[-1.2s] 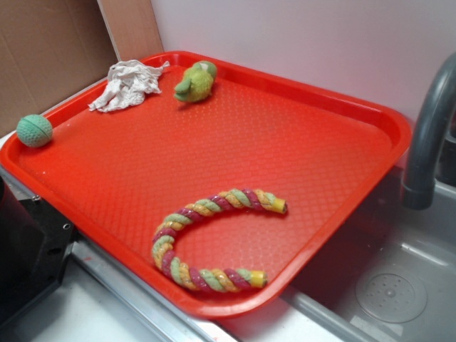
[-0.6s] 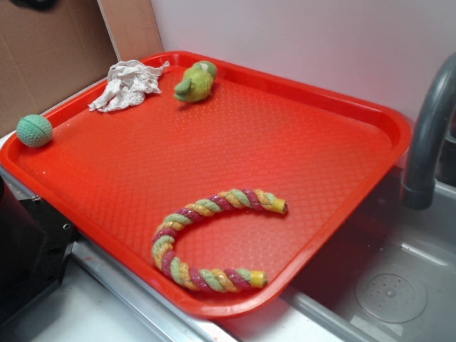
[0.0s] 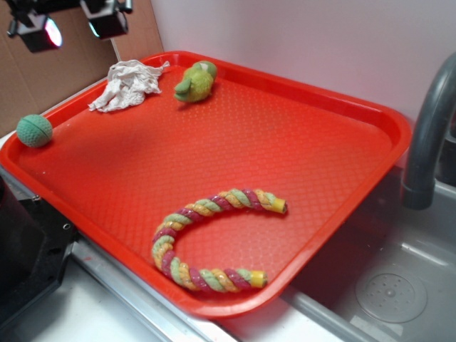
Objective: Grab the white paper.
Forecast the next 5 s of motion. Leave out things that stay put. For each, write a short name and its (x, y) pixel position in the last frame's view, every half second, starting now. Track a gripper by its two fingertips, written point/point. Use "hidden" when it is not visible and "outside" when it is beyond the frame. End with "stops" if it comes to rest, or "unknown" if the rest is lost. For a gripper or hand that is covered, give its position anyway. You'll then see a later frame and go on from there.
black robot gripper: (56, 48)/(100, 38) (86, 69)/(127, 60) (108, 77)/(146, 70) (120, 82)/(147, 77) (129, 84)/(144, 80) (133, 80)/(139, 78) (131, 80)/(142, 78) (125, 82)/(150, 77) (120, 85)/(157, 78) (123, 88)/(160, 82) (129, 89)/(151, 86)

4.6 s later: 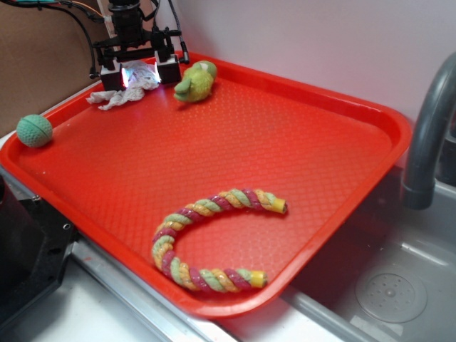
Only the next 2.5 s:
crumpled white paper: (130, 84) (131, 84) (132, 84) (112, 77) (78, 65) hidden
green plush bird: (196, 82) (196, 82) (196, 82) (206, 80) (222, 77) (229, 76)
black robot gripper: (123, 89)/(160, 83) (130, 89)/(150, 86) (133, 89)/(144, 87) (116, 80)/(123, 79) (86, 67)/(93, 65) outside

